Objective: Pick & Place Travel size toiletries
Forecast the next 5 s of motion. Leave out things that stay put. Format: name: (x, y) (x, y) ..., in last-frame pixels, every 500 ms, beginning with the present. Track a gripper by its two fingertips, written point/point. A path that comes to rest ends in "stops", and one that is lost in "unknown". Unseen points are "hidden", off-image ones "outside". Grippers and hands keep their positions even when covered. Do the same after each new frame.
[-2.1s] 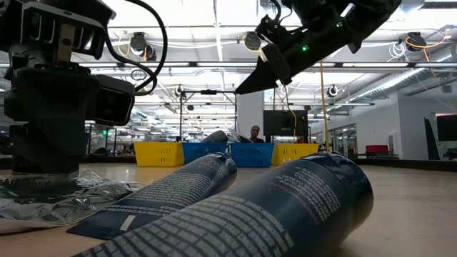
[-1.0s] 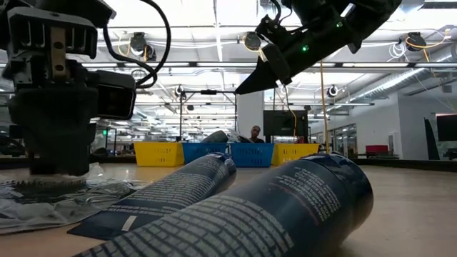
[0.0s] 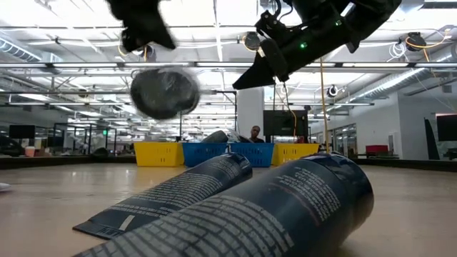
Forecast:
black disc in clear plastic wrapper: (165, 93) (183, 171) (183, 171) (183, 171) (183, 171) (183, 171) (183, 171) (185, 171) (185, 153) (184, 124) (198, 69)
robot's left gripper: (175, 50)/(175, 50) (189, 30)/(189, 30) (163, 116)/(164, 114) (153, 151)/(158, 147) (161, 149)/(167, 141) (160, 167)/(167, 160) (160, 175)/(168, 167) (164, 171)/(170, 161) (169, 169)/(169, 169) (185, 109)/(185, 109) (195, 44)/(195, 44)

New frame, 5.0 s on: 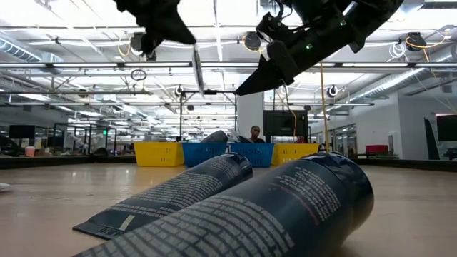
black disc in clear plastic wrapper: (198, 69) (204, 60) (217, 58) (225, 59) (231, 66) (240, 82) (248, 102) (251, 124) (251, 132) (250, 137) (249, 141)
robot's left gripper: (195, 44)/(195, 44) (205, 32)/(205, 32) (229, 40)/(229, 40) (235, 32)/(235, 32) (234, 34)/(235, 33) (222, 34)/(223, 30) (224, 34)/(225, 30) (221, 37)/(223, 34) (216, 46)/(217, 43) (216, 46)/(217, 43) (194, 58)/(195, 55)
robot's right gripper: (238, 93)/(240, 93) (225, 56)/(228, 58) (228, 53)/(233, 54) (230, 55)/(235, 57) (234, 61)/(235, 61) (243, 78)/(244, 78) (252, 102)/(253, 102) (254, 120)/(255, 120) (250, 123)/(255, 123) (243, 118)/(250, 118) (233, 104)/(241, 105)

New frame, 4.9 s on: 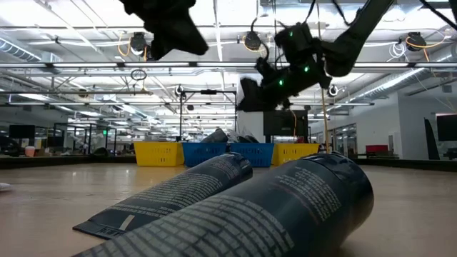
small white tube: (1, 187) (1, 187) (1, 187) (1, 187) (1, 187) (1, 187) hidden hidden hidden hidden (181, 28)
robot's left gripper: (206, 53)/(207, 49) (142, 61)/(138, 56) (75, 116)/(31, 96) outside outside outside outside outside outside (111, 161)/(101, 164) (204, 21)/(204, 21)
robot's right gripper: (238, 111)/(246, 113) (230, 78)/(236, 81) (232, 79)/(238, 82) (233, 80)/(238, 83) (233, 80)/(238, 83) (233, 80)/(238, 83) (233, 80)/(238, 83) (233, 81)/(239, 84) (234, 83)/(239, 86) (235, 87)/(241, 89) (235, 87)/(241, 90)

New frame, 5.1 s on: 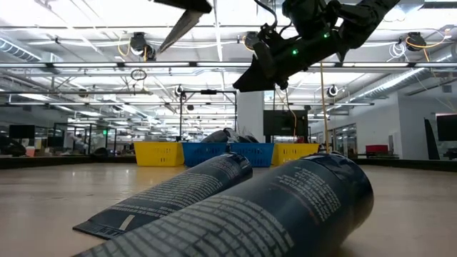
small white tube: (181, 28) (197, 25) (212, 22) (227, 19) (229, 17) (233, 24) (232, 28) (232, 40) (231, 54) (251, 90) (266, 110)
robot's left gripper: (209, 11)/(210, 11) (228, 13)/(230, 12) (233, 10)/(236, 9) outside outside (245, 4)/(247, 2) (244, 7)/(247, 5) (237, 5)/(241, 3) outside (189, 17)/(193, 17) (163, 59)/(166, 59)
robot's right gripper: (235, 87)/(241, 90) (230, 76)/(235, 80) (223, 55)/(228, 63) (221, 46)/(225, 55) (220, 38)/(224, 47) (220, 40)/(224, 46) (225, 50)/(225, 50) (226, 53)/(226, 53) (235, 75)/(235, 75) (257, 106)/(257, 106) (277, 123)/(277, 123)

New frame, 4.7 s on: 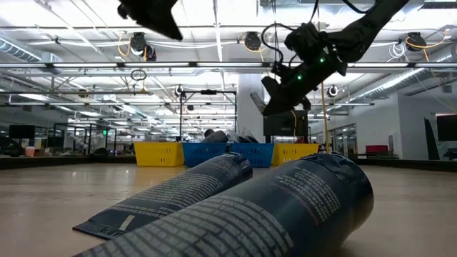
small white tube: (260, 104) (270, 115) (278, 123) hidden hidden hidden hidden hidden hidden hidden hidden
robot's left gripper: (180, 37)/(183, 37) (159, 61)/(162, 61) (160, 61)/(163, 62) (163, 60)/(166, 60) (190, 55)/(192, 50) (195, 127)/(197, 120) (210, 125)/(220, 96) (201, 127)/(214, 95) (200, 160)/(219, 130) (206, 164)/(226, 142) (228, 206)/(255, 191)
robot's right gripper: (264, 113)/(264, 113) (285, 130)/(285, 130) (290, 134)/(291, 134) (290, 135)/(294, 135) (273, 130)/(277, 131) (262, 123)/(264, 126) (262, 123)/(264, 126) (262, 123)/(264, 126) (262, 124)/(265, 126) stops

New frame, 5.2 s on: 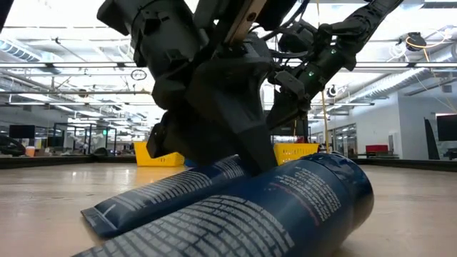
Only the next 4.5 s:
dark blue tube with white text: (176, 193) (149, 186) (149, 148) (149, 111) (149, 74) (153, 89) hidden hidden hidden hidden
robot's left gripper: (223, 214)/(242, 206) (216, 190)/(227, 181) (196, 84)/(203, 79) (182, 56)/(188, 55) (167, 70)/(172, 71) (171, 82)/(176, 83) (170, 104)/(176, 104) (165, 117)/(173, 117) (169, 121)/(183, 118) (195, 113)/(205, 106)

